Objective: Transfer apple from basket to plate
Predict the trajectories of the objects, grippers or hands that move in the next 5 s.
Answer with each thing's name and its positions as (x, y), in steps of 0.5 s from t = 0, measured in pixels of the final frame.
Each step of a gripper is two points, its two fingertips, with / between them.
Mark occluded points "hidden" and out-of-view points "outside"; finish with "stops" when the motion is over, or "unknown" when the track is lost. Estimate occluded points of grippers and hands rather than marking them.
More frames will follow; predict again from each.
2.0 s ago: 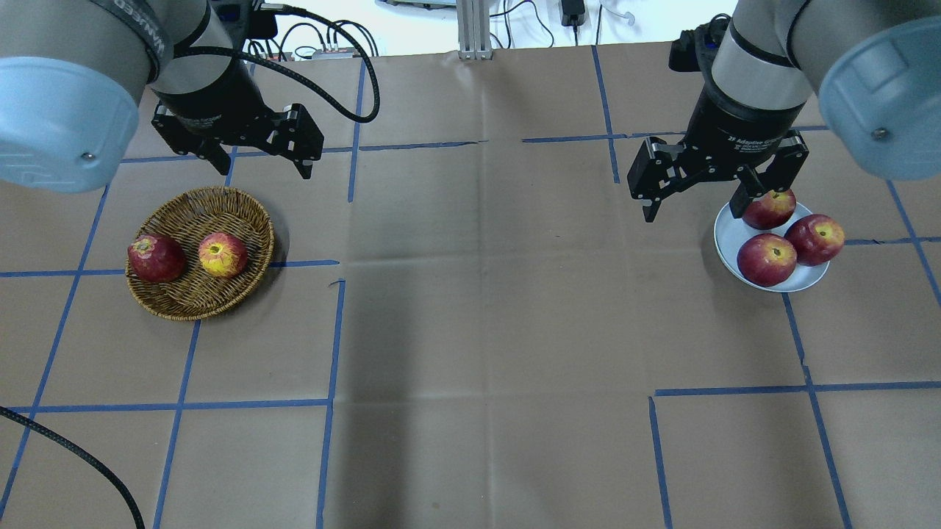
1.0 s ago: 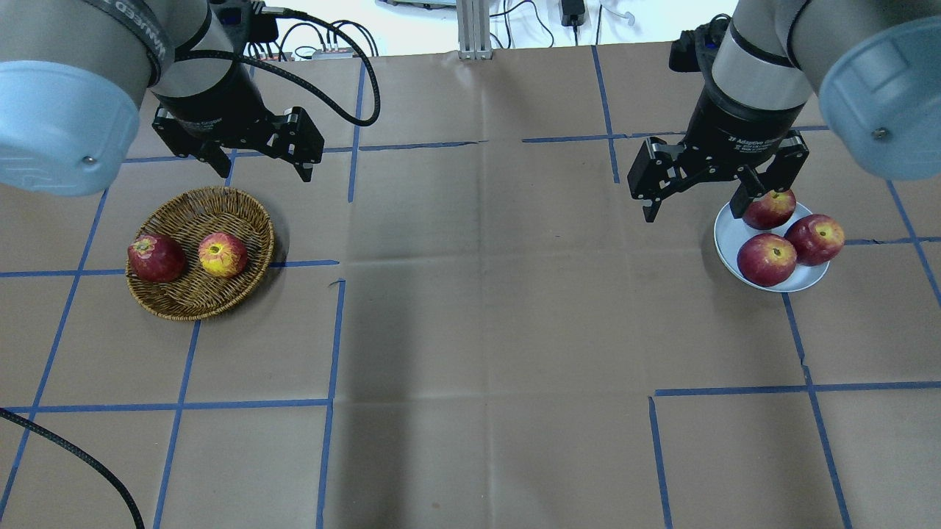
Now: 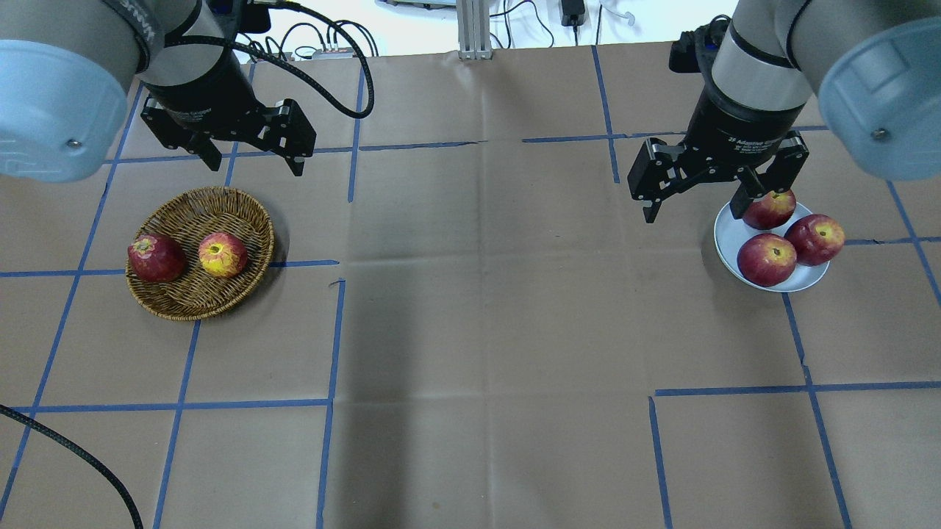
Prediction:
red-yellow apple: (222, 254) (222, 254) (222, 254) (222, 254) (222, 254) (222, 254) (221, 252) (239, 233) (350, 217) (453, 235) (480, 246)
robot's left gripper: (221, 165)/(297, 169) (210, 168)/(278, 171) (190, 197)/(245, 206) (189, 224)/(237, 237) (201, 237)/(244, 249) (206, 244)/(249, 256) (212, 247)/(248, 257) (226, 228)/(254, 233) (334, 210)/(364, 210) (448, 228)/(477, 228) (465, 242)/(493, 242)

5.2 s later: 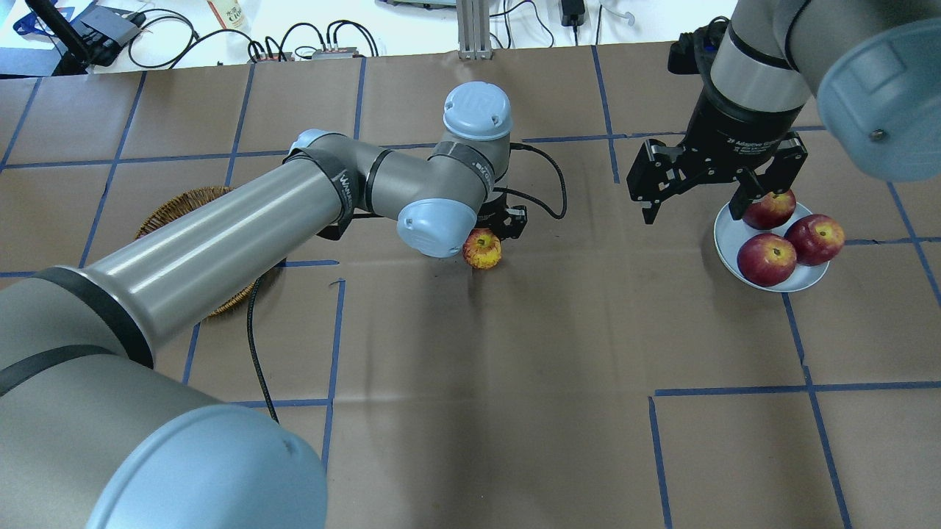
robot's left gripper: (467, 244)/(495, 243) (473, 247)/(501, 246) (463, 240)/(511, 238) (436, 184)/(493, 181) (296, 152)/(365, 157) (222, 165)/(299, 168) (215, 169)/(293, 172) (227, 191)/(301, 193) (230, 202)/(303, 205) stops
robot's right gripper: (650, 217)/(730, 213) (650, 217)/(730, 214) (650, 217)/(730, 213) (650, 218)/(730, 214) (650, 218)/(730, 214) (650, 218)/(729, 214) (650, 214)/(729, 212) (580, 195)/(655, 196) (485, 196)/(549, 198) (462, 213)/(518, 216) (462, 236)/(514, 237)

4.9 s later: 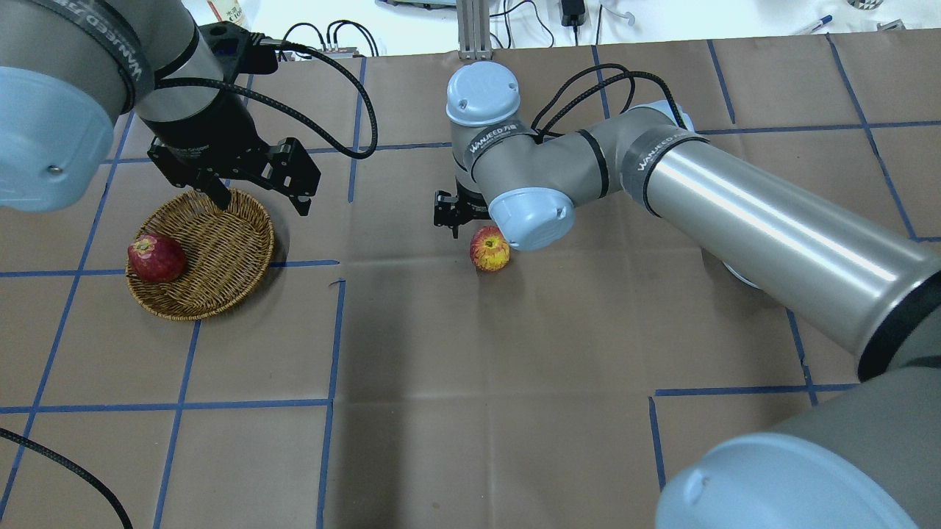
red-yellow apple: (490, 248) (490, 250) (496, 236) (559, 203) (724, 181) (812, 208) (816, 222) (810, 222) (800, 220) stops
robot's left gripper: (231, 204)/(304, 209) (228, 195)/(300, 205) (215, 190)/(288, 202) (227, 193)/(299, 203) (226, 196)/(300, 206) (241, 208)/(314, 221) (243, 218)/(315, 232) (244, 224)/(316, 238) stops
robot's right gripper: (461, 231)/(514, 232) (465, 245)/(516, 246) (481, 236)/(511, 236) (553, 190)/(588, 188) (719, 185)/(754, 180) (801, 211)/(834, 206) (795, 224)/(826, 220) (792, 221)/(823, 217) (781, 219)/(822, 213) (785, 183)/(841, 172) (754, 160)/(823, 150)

